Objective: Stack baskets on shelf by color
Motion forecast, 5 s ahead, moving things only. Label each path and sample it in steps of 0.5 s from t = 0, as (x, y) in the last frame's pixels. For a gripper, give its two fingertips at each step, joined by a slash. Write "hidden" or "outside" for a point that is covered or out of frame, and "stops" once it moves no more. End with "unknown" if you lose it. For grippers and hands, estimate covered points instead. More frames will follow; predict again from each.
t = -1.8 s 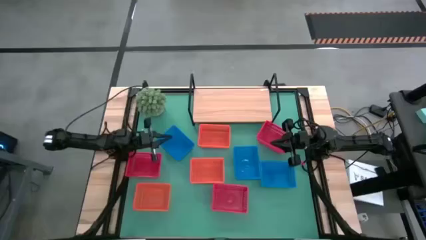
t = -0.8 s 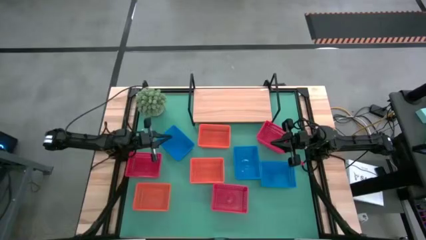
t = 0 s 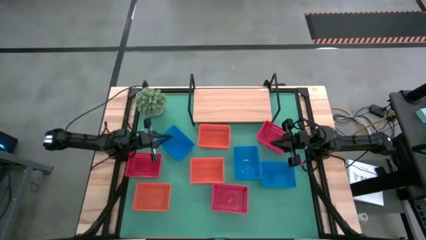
robot's left gripper: (173, 138)/(173, 138) (173, 138)/(173, 138) (173, 138)/(173, 138) (173, 138)/(173, 138) (172, 135)/(172, 135) (160, 122)/(160, 122) (171, 118)/(171, 118) (205, 125)/(205, 125) (218, 147)/(218, 147) (228, 186)/(228, 186) (236, 202)/(236, 202)
robot's right gripper: (269, 145)/(269, 145) (269, 145)/(269, 145) (269, 145)/(269, 145) (269, 145)/(269, 145) (269, 145)/(269, 145) (268, 144)/(268, 143) (271, 133)/(271, 133) (277, 127)/(277, 127) stops

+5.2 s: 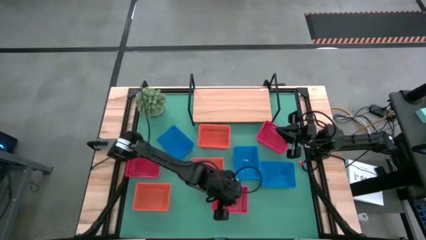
pink plastic basket: (230, 198) (230, 198) (230, 198) (230, 198) (236, 203) (229, 130) (216, 96) (213, 103) stops
robot's left gripper: (234, 205)/(234, 205) (219, 206)/(216, 214) (222, 207)/(218, 215) (220, 210)/(219, 212) (224, 210)/(224, 210) (225, 140)/(225, 140) (217, 110)/(217, 110) (216, 110)/(217, 110) (216, 110)/(217, 111) (217, 122)/(217, 124) (208, 118)/(207, 124)

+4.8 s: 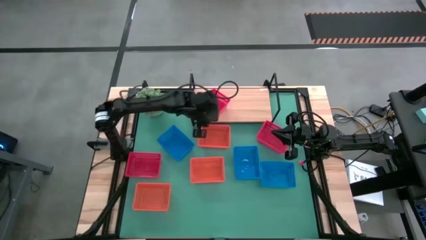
robot's left gripper: (210, 118)/(210, 122) (209, 114)/(208, 120) (209, 113)/(208, 119) (213, 114)/(213, 115) (215, 113)/(215, 113) (214, 114)/(214, 114) (214, 112)/(214, 115) (223, 128)/(223, 132) (226, 164)/(225, 169) (215, 154)/(214, 159) (200, 141)/(201, 146)
robot's right gripper: (269, 133)/(269, 133) (269, 133)/(269, 133) (269, 133)/(269, 133) (269, 133)/(269, 133) (269, 133)/(269, 133) (269, 133)/(269, 133) (269, 133)/(269, 133) (268, 134)/(268, 134) (268, 136)/(268, 136) (263, 139)/(263, 139) (245, 146)/(245, 146)

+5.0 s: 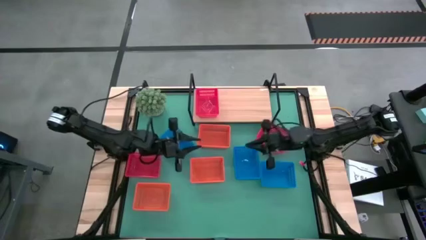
blue plastic basket: (247, 163) (247, 163) (247, 163) (247, 163) (246, 164) (245, 166) (245, 166) (245, 151) (241, 135) (236, 120) (232, 104)
robot's right gripper: (245, 146)/(245, 146) (238, 168)/(238, 168) (245, 181)/(245, 180) (243, 187)/(242, 180) (239, 188)/(239, 182) (237, 186)/(237, 185) (240, 183)/(240, 182) (239, 168)/(239, 168) (231, 135)/(231, 135) (226, 110)/(226, 110) (224, 111)/(224, 110)

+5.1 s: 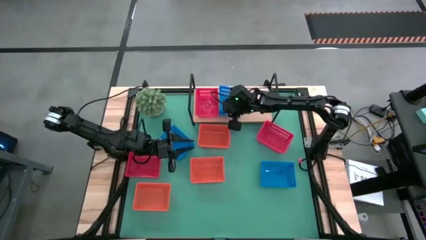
robot's right gripper: (223, 111)/(223, 111) (223, 111)/(223, 111) (223, 112)/(223, 112) (223, 114)/(223, 111) (224, 110)/(225, 106) (225, 111)/(225, 111) (226, 113)/(226, 113) (228, 141)/(228, 141) (230, 162)/(230, 162) (237, 152)/(234, 147) (232, 139)/(229, 135)

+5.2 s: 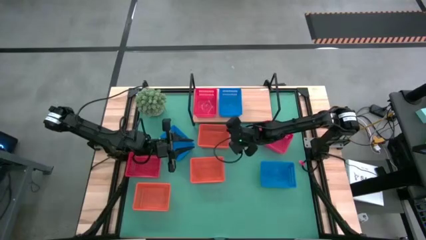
orange plastic basket: (214, 136) (210, 137) (208, 138) (207, 139) (209, 139) (213, 134) (222, 132) (244, 110) (254, 96) stops
robot's right gripper: (231, 138)/(228, 134) (226, 141)/(223, 138) (221, 141)/(221, 141) (226, 142)/(226, 141) (222, 144)/(218, 141) (221, 143)/(221, 143) (228, 149)/(228, 149) (242, 126)/(242, 126) (249, 113)/(249, 113) (252, 110)/(252, 110) (253, 111)/(253, 111)

